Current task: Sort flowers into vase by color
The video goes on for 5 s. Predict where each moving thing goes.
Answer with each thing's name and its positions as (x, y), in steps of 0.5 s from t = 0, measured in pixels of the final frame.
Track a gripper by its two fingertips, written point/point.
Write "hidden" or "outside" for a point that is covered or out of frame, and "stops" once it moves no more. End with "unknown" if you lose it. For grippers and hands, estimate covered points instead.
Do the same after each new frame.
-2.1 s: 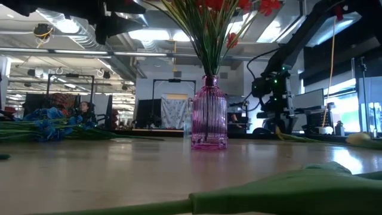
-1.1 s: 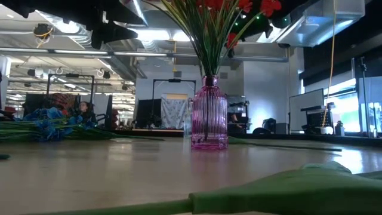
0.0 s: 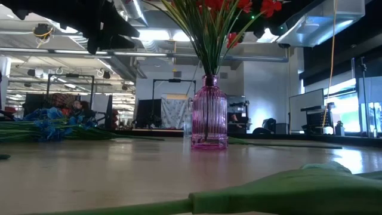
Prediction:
yellow tulip: (199, 57) (202, 60) (203, 62) (203, 63) (204, 65) (203, 71) (201, 79) stops
robot's left gripper: (135, 45)/(139, 36) (134, 48)/(138, 39) (134, 48)/(138, 39) (134, 48)/(138, 39) (134, 48)/(138, 39) (135, 45)/(139, 36) (137, 37)/(141, 27) (136, 38)/(138, 27) (139, 57)/(143, 46) (130, 78)/(133, 66) (128, 79)/(131, 67)
robot's right gripper: (212, 22)/(212, 22) (212, 27)/(212, 27) (210, 27)/(211, 27) (211, 21)/(211, 22) (209, 26)/(209, 26) (206, 50)/(209, 52) (202, 42)/(212, 47) (210, 11)/(219, 18) (224, 25)/(231, 31) (272, 83)/(274, 84) (283, 108)/(286, 108)

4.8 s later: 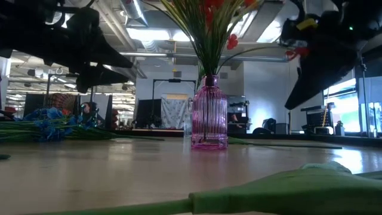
yellow tulip: (263, 144) (263, 144) (263, 144) (263, 144) (263, 144) (261, 144) (254, 118) hidden hidden hidden hidden
robot's left gripper: (128, 79)/(131, 66) (128, 77)/(132, 66) (128, 77)/(132, 67) (128, 77)/(132, 67) (129, 77)/(132, 66) (129, 75)/(133, 65) (130, 72)/(133, 62) (147, 26)/(145, 11) outside outside outside
robot's right gripper: (286, 102)/(288, 102) (287, 119)/(288, 118) (290, 115)/(292, 114) (290, 41)/(290, 46) (327, 138)/(325, 140) (323, 156)/(322, 156) (303, 114)/(303, 114) (267, 32)/(268, 32) outside outside outside

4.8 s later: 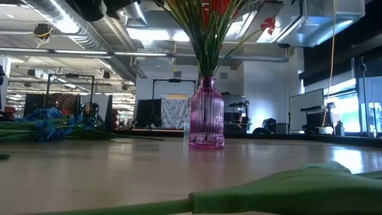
yellow tulip: hidden hidden hidden hidden (174, 40) (175, 44) (181, 54) (179, 68) (182, 79) (187, 90) (187, 90)
robot's left gripper: outside outside outside (178, 40)/(178, 40) (182, 55)/(182, 55) (183, 56)/(183, 56) (190, 64)/(190, 64) (187, 76)/(188, 75) (183, 82)/(186, 79) (155, 74)/(158, 73) (143, 31)/(140, 20)
robot's right gripper: outside outside outside outside/(238, 8) outside/(242, 1) outside/(249, 2) outside/(243, 3) (232, 1)/(242, 8) (230, 3)/(240, 11) (252, 36)/(258, 41) (330, 24)/(313, 42)

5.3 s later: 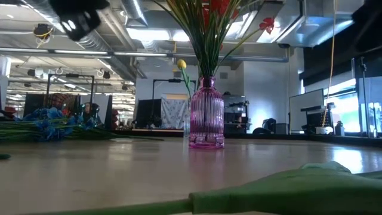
yellow tulip: (281, 193) (281, 193) (287, 193) (292, 192) hidden hidden hidden hidden hidden hidden hidden
robot's left gripper: (103, 6)/outside outside (250, 138)/(289, 125) (253, 196)/(257, 200) outside outside outside outside outside outside outside
robot's right gripper: outside/(359, 38) outside/(380, 28) outside/(378, 29) outside/(378, 14) outside outside outside outside outside outside outside

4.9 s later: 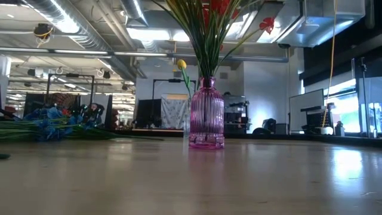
yellow tulip: hidden hidden hidden hidden (239, 43) (226, 46) (213, 48) (205, 49) (203, 51) (200, 60) (197, 72)
robot's left gripper: outside outside outside outside outside (106, 31)/(93, 13) (104, 82)/(98, 72) (102, 81)/(96, 72) (102, 81)/(95, 71) (107, 77)/(101, 67) (121, 76)/(118, 65)
robot's right gripper: outside outside outside outside (239, 32)/(239, 32) (224, 32)/(224, 32) (211, 36)/(211, 36) (210, 31)/(210, 31) (207, 35)/(207, 35) (200, 36)/(201, 37) (199, 38)/(202, 41)

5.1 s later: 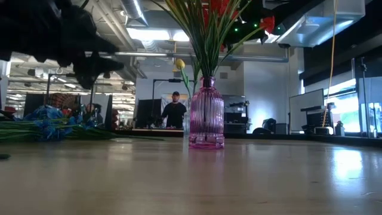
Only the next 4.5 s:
yellow tulip: (196, 74) (196, 78) (196, 82) stops
blue flower bunch: (35, 127) (35, 127) (35, 127) (35, 120) (36, 111) (37, 102) hidden hidden hidden hidden
blue flower bunch: (84, 130) (84, 130) (84, 130) (86, 129) (89, 129) (91, 129) stops
robot's left gripper: (123, 67)/(118, 54) (128, 56)/(123, 45) (106, 90)/(111, 86) (15, 106)/(25, 107) outside (24, 111)/(24, 111) outside outside outside outside
robot's right gripper: (199, 37)/(203, 42) (206, 9)/(212, 19) outside outside outside outside outside outside outside outside

